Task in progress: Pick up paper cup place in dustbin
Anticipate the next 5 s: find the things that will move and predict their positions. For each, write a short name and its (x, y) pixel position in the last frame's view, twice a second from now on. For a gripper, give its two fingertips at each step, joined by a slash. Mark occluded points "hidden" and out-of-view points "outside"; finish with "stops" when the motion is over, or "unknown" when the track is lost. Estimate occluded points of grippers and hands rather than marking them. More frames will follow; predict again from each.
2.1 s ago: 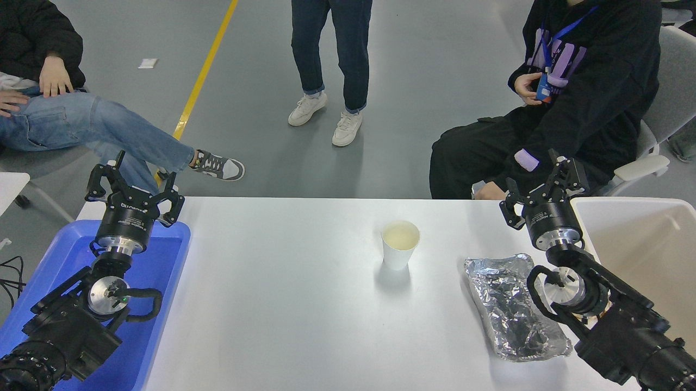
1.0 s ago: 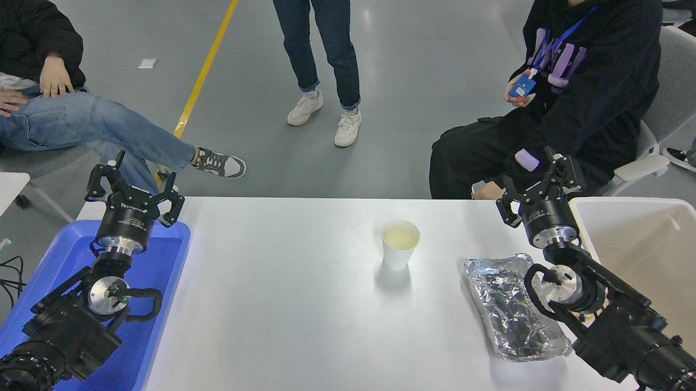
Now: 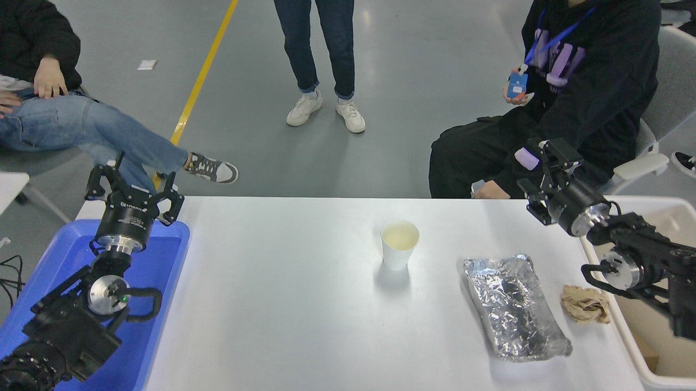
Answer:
robot's right gripper: (529, 144)/(519, 181) (500, 160)/(522, 190) (486, 156)/(530, 174) (500, 164)/(561, 168) (506, 181)/(572, 181) (496, 187)/(560, 186) (424, 201)/(473, 192) (402, 222)/(445, 212) (405, 229)/(445, 229) (406, 234)/(440, 239) (419, 238)/(436, 242)

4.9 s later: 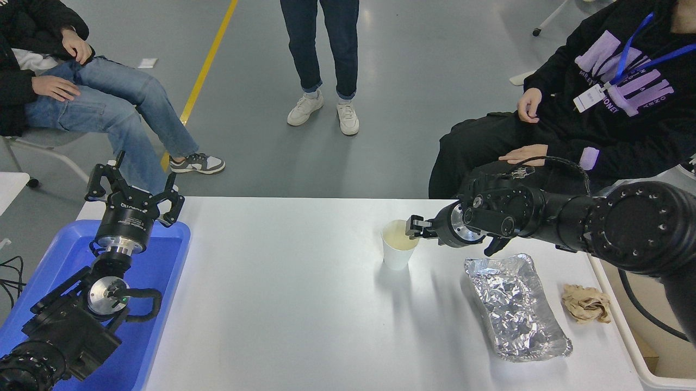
white paper cup: (399, 245) (400, 247) (390, 249) (424, 197) (460, 146) (531, 127) (660, 169) hidden hidden (689, 276) hidden
robot's right gripper: (416, 236)/(441, 241) (420, 249)/(420, 249) (410, 250)/(410, 250) (440, 220)/(440, 220) (486, 131)/(486, 131) (537, 112)/(537, 112) outside outside outside outside outside

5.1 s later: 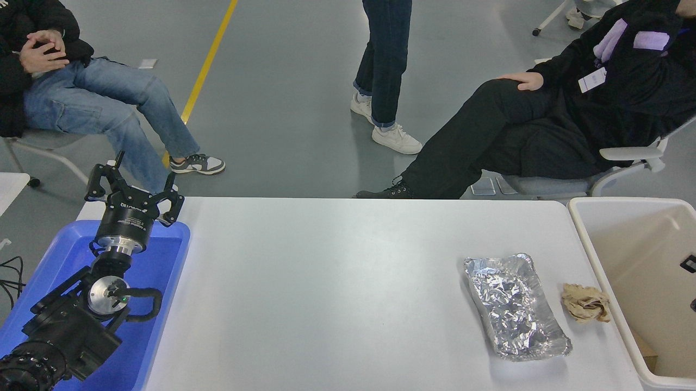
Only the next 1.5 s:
robot's right gripper: outside outside (623, 223)/(681, 244) (526, 205)/(584, 214)

